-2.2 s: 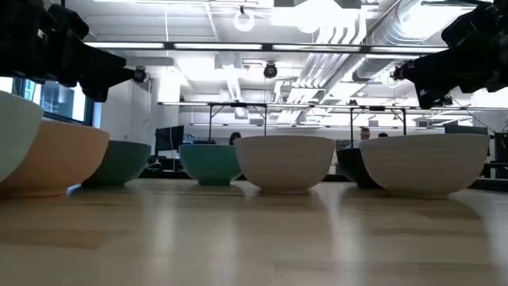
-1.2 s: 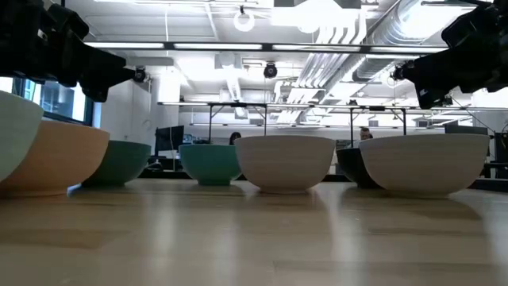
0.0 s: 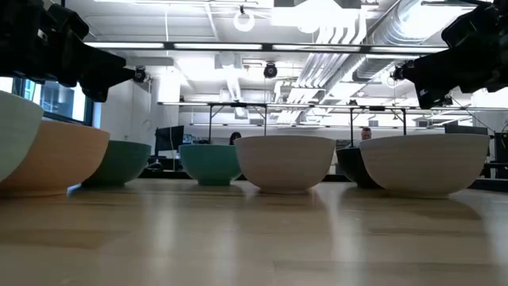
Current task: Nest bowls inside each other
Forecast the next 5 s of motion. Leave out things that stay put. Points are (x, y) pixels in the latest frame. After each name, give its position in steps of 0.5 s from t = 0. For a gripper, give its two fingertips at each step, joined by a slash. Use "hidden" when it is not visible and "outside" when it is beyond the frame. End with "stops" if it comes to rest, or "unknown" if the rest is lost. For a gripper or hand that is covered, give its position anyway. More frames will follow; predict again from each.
robot's left gripper: (134, 51)/(125, 39) (134, 47)/(126, 32) (133, 29)/(122, 15) (133, 30)/(122, 17) (133, 31)/(123, 18) outside outside outside outside (150, 5)/outside (150, 8)/outside
robot's right gripper: (413, 67)/(403, 75) (413, 67)/(403, 75) (413, 67)/(403, 75) (413, 66)/(403, 75) (413, 66)/(403, 75) (411, 16)/(402, 28) outside outside (398, 4)/(395, 15) (386, 44)/(390, 50) (409, 85)/(418, 87)

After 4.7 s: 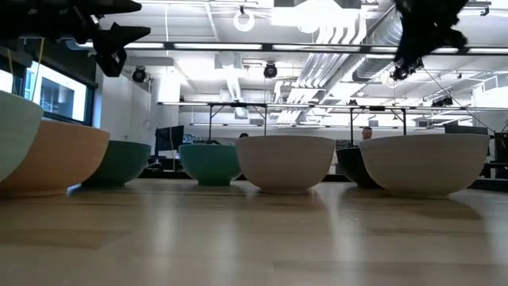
black bowl: (371, 167) (371, 167) (371, 167) (371, 167) (371, 167) (372, 167) (373, 167) (373, 167) (370, 167) (360, 153) (341, 121)
robot's left gripper: (150, 5)/outside (150, 12)/outside (150, 13)/outside (150, 13)/outside (151, 14)/outside stops
robot's right gripper: (395, 66)/(402, 70) (405, 97)/(414, 99) (400, 129)/(409, 130) (389, 142)/(396, 143) (384, 151)/(390, 152) (388, 154)/(394, 154) (386, 153)/(393, 154) (395, 162)/(401, 162) (394, 161)/(394, 161) (384, 152)/(385, 152) (360, 117)/(360, 117)

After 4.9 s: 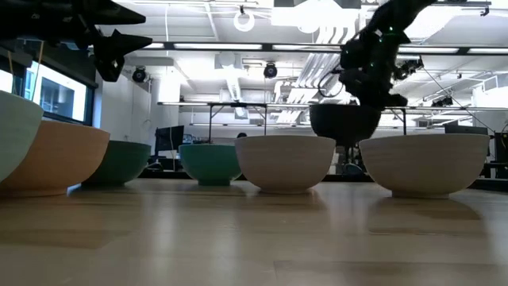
black bowl: (345, 126) (326, 101) (306, 86) (290, 101) (285, 132) (286, 143) (284, 141) (284, 144) (283, 147) stops
robot's left gripper: (152, 17)/outside (152, 17)/outside (152, 18)/outside (151, 23)/(146, 3) (150, 29)/(144, 9) stops
robot's right gripper: (363, 124)/(363, 124) (352, 103)/(352, 103) (336, 94)/(336, 94) (321, 112)/(321, 112) (322, 133)/(322, 133) (322, 137)/(322, 137) (322, 136)/(322, 136) (313, 132)/(323, 136) (316, 119)/(327, 124) (319, 122)/(320, 122) (319, 126)/(319, 126)

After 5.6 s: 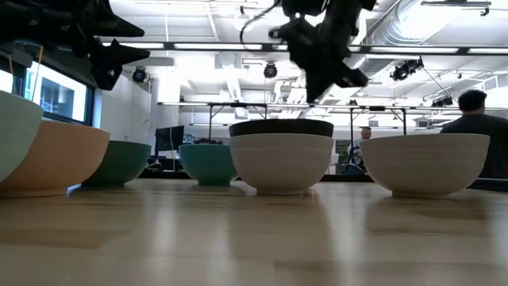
teal bowl: (213, 164) (213, 164) (213, 164) (213, 164) (213, 164) (213, 164) (212, 163) (212, 161) (213, 162) (214, 163) (223, 144)
robot's left gripper: (150, 30)/(145, 10) (153, 30)/(150, 12) (159, 80)/(165, 68) (180, 98)/(186, 90) (179, 126)/(188, 119) (187, 125)/(196, 121) (191, 135)/(199, 132) (190, 136)/(198, 133) (192, 135)/(198, 133) (189, 142)/(194, 140) (192, 139)/(192, 139)
robot's right gripper: (308, 102)/(308, 102) (295, 56)/(296, 56) (293, 51)/(293, 51) (289, 11)/(289, 11) (307, 19)/(307, 19) (307, 16)/(307, 16) (308, 9)/(308, 11) (316, 0)/(315, 4) (317, 4)/(316, 7) stops

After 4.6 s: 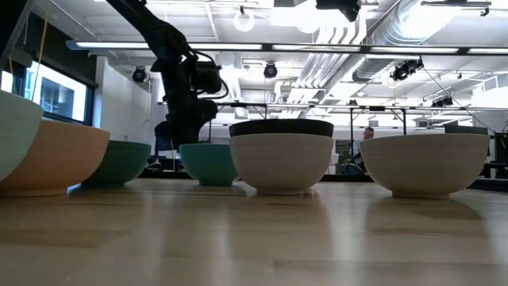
teal bowl: (214, 164) (225, 139) (235, 114) (249, 95) (268, 85) (286, 93) (285, 113) (286, 123) (286, 132) stops
robot's left gripper: (189, 144)/(193, 142) (196, 136)/(196, 136) (214, 105)/(214, 105) (234, 86)/(234, 86) (256, 79)/(256, 79) (275, 92)/(275, 92) (264, 103)/(264, 103) (267, 116)/(267, 116) (277, 82)/(285, 72) (263, 15)/outside outside
robot's right gripper: (317, 4)/(316, 7) (317, 4)/(317, 8) (319, 6)/(318, 9) outside outside outside/(340, 0) outside/(344, 3) outside/(344, 3) (349, 17)/(349, 20) (336, 75)/(339, 78) (321, 121)/(326, 123)

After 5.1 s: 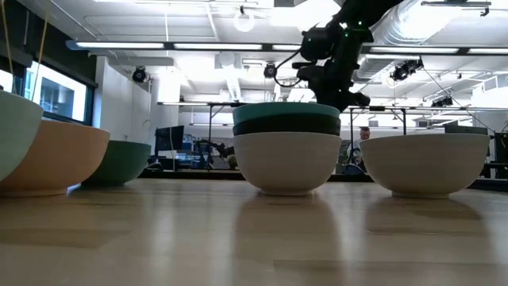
dark gray bowl: hidden hidden hidden hidden hidden hidden (286, 111) (286, 96) (286, 80) (286, 67) (286, 59)
robot's right gripper: (320, 124)/(326, 126) (314, 136)/(321, 139) (315, 149)/(322, 152) (313, 156)/(318, 158) (316, 157)/(316, 157) (309, 135)/(309, 135) (313, 105)/(313, 105) (311, 101)/(311, 101) (313, 86)/(313, 86) (313, 74)/(313, 74) (314, 69)/(314, 69)

